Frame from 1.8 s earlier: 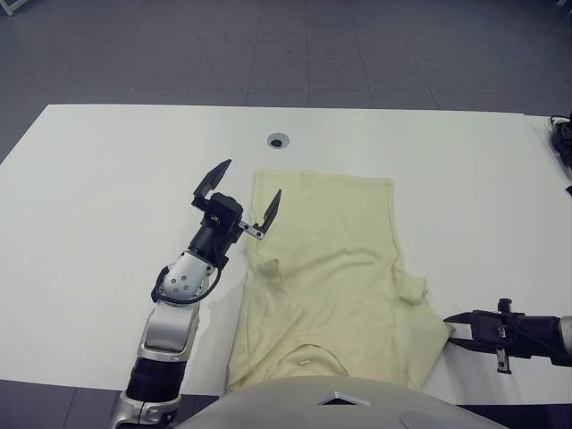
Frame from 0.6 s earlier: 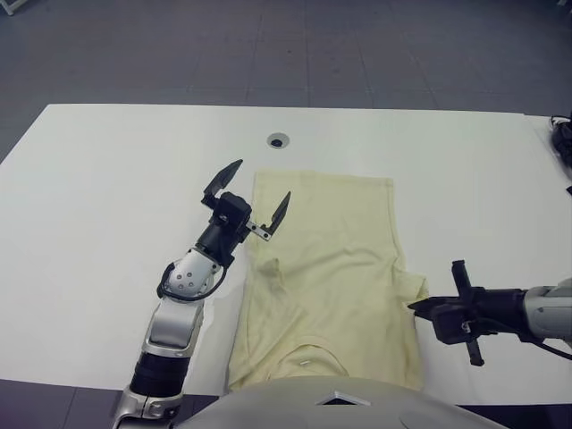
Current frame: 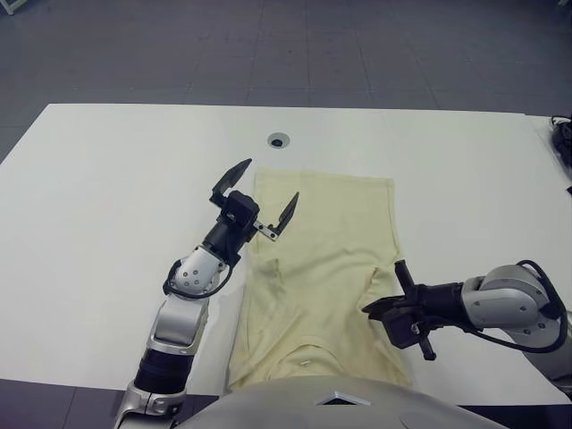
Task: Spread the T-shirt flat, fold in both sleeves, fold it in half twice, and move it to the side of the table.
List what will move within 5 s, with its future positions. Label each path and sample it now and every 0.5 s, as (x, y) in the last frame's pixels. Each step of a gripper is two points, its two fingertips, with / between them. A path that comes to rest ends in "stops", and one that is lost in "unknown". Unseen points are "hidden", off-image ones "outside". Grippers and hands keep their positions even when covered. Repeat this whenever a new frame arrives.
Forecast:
pale yellow T-shirt: (320, 287) (317, 287) (316, 287) (316, 287) (316, 287) (314, 280) (315, 261) (316, 250) stops
left gripper: (251, 158)/(299, 191) (254, 160)/(299, 194) (256, 161)/(300, 196) (256, 162)/(300, 198) (256, 173)/(295, 206) (270, 186)/(290, 224) (259, 175)/(283, 210) (256, 162)/(284, 196) (258, 177)/(283, 220) (262, 264)/(265, 322) (270, 305)/(263, 362)
right gripper: (361, 309)/(367, 317) (350, 307)/(357, 315) (341, 304)/(348, 314) (339, 290)/(347, 313) (374, 199)/(362, 243) (371, 194)/(356, 237) (369, 175)/(353, 215) (374, 158)/(354, 199) (393, 174)/(367, 222) (397, 262)/(378, 320) (380, 304)/(374, 357)

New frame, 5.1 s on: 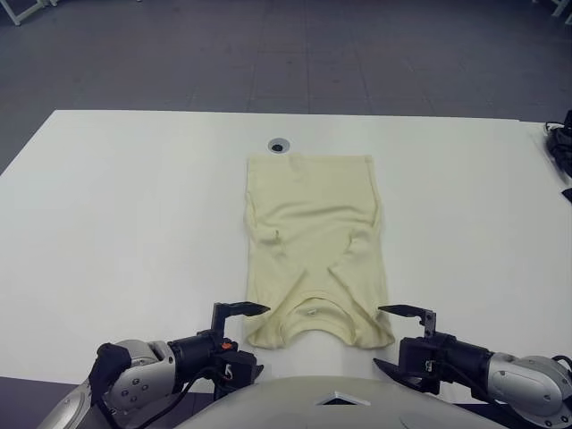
pale yellow T-shirt: (316, 251) (316, 252) (316, 252) (316, 252) (316, 252) (312, 261) (309, 270) (306, 284) (304, 278) (304, 259) (303, 240)
left gripper: (271, 308)/(264, 366) (270, 301)/(263, 356) (270, 299)/(263, 352) (269, 312)/(263, 348) (265, 321)/(260, 337) (255, 328)/(251, 341) (246, 336)/(242, 346) (232, 346)/(229, 356) (231, 313)/(229, 323) (239, 252)/(239, 260) (248, 190)/(249, 198)
right gripper: (377, 307)/(373, 359) (373, 315)/(372, 346) (375, 332)/(376, 340) (372, 332)/(373, 340) (369, 332)/(371, 340) (376, 342)/(378, 351) (383, 352)/(385, 362) (394, 362)/(397, 374) (389, 324)/(390, 335) (372, 254)/(372, 263) (356, 183)/(354, 190)

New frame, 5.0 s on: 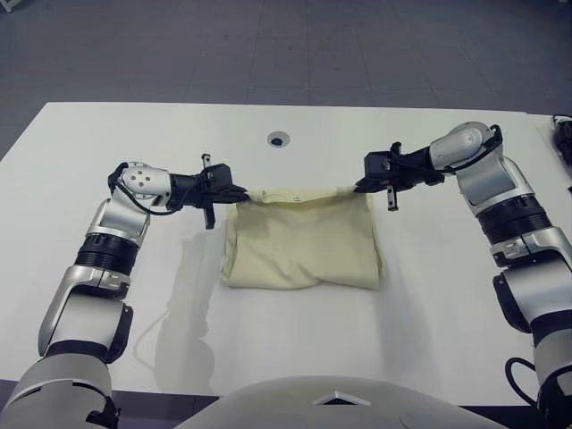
pale yellow T-shirt: (303, 240) (302, 236) (301, 233) (300, 232) (314, 231) (346, 250) (330, 285) (322, 292) (315, 263) stops
left gripper: (248, 190)/(249, 198) (245, 186)/(247, 192) (243, 166)/(251, 182) (228, 129)/(251, 159) (207, 115)/(245, 150) (207, 127)/(250, 162) (241, 164)/(272, 203) (277, 202)/(298, 242) (276, 183)/(297, 221) (280, 184)/(303, 222) (280, 220)/(291, 260)
right gripper: (356, 183)/(354, 190) (354, 183)/(352, 190) (353, 172)/(350, 186) (352, 162)/(347, 192) (364, 160)/(362, 201) (392, 197)/(403, 237) (353, 252)/(374, 300) (342, 250)/(359, 301) (349, 217)/(354, 271) (360, 213)/(355, 266) (358, 244)/(356, 288)

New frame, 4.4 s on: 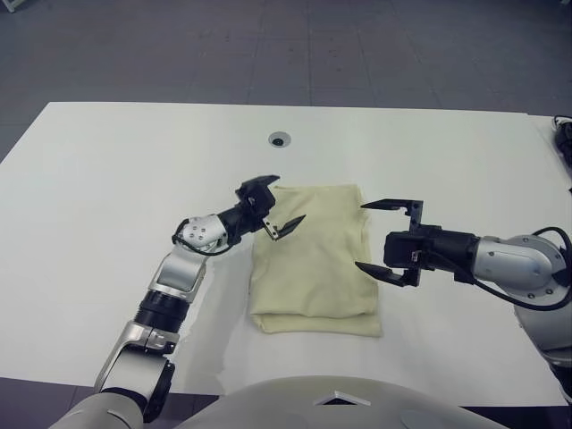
pale yellow T-shirt: (315, 263) (314, 263) (313, 263) (312, 263) (311, 255) (311, 255) (314, 297) (312, 317) (315, 292) (318, 280) (322, 268)
left gripper: (280, 177)/(306, 214) (280, 213)/(294, 253) (281, 248)/(282, 291) (282, 284)/(270, 329) (272, 292)/(265, 311) (268, 298)/(265, 306) (256, 347)/(252, 355) (244, 360)/(244, 373) (248, 261)/(251, 269) (250, 231)/(260, 244) (252, 200)/(268, 219)
right gripper: (360, 206)/(355, 262) (359, 238)/(356, 283) (357, 270)/(357, 305) (356, 301)/(358, 326) (352, 303)/(355, 310) (352, 303)/(355, 310) (368, 363)/(371, 371) (391, 374)/(394, 383) (374, 267)/(372, 276) (372, 247)/(369, 261) (371, 228)/(365, 245)

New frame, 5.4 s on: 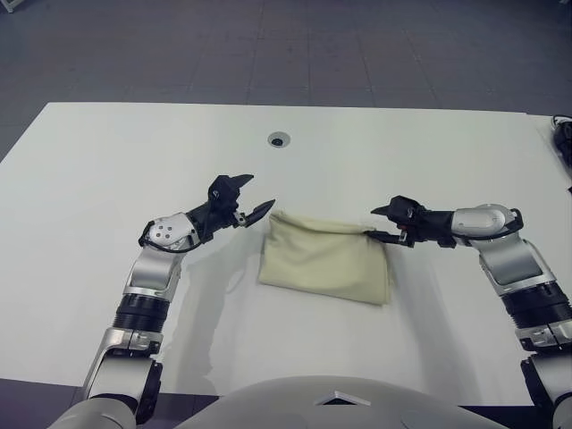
pale yellow T-shirt: (325, 258) (325, 258) (325, 258) (324, 257) (324, 257) (329, 251) (343, 220) (381, 200) (415, 198) stops
left gripper: (254, 176)/(275, 199) (245, 168)/(274, 189) (237, 159)/(273, 179) (229, 153)/(267, 171) (223, 150)/(262, 166) (224, 153)/(263, 169) (214, 156)/(253, 171) (203, 161)/(243, 173) (185, 147)/(231, 155) (180, 132)/(235, 139) (199, 134)/(259, 143)
right gripper: (370, 212)/(363, 232) (341, 209)/(328, 240) (312, 206)/(294, 248) (297, 210)/(278, 250) (289, 214)/(272, 252) (302, 210)/(285, 247) (328, 181)/(300, 209) (382, 160)/(344, 177) (435, 148)/(390, 158) (461, 144)/(407, 147) (490, 146)/(421, 144)

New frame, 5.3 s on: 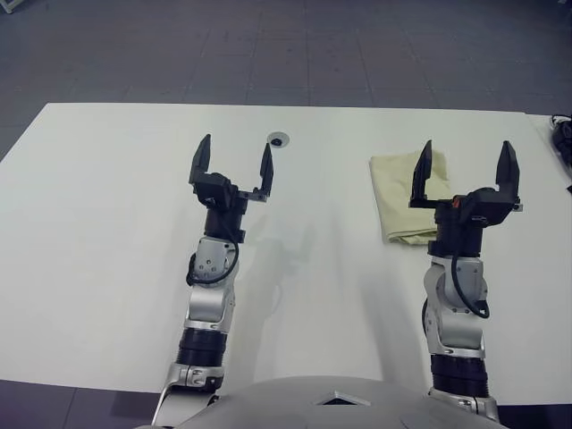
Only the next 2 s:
left gripper: (209, 133)/(268, 142) (196, 127)/(259, 135) (190, 126)/(254, 132) (191, 127)/(255, 134) (192, 128)/(257, 136)
right gripper: (506, 140)/(430, 139) (489, 134)/(411, 139) (484, 132)/(407, 138) (474, 131)/(396, 141) (459, 131)/(381, 147)

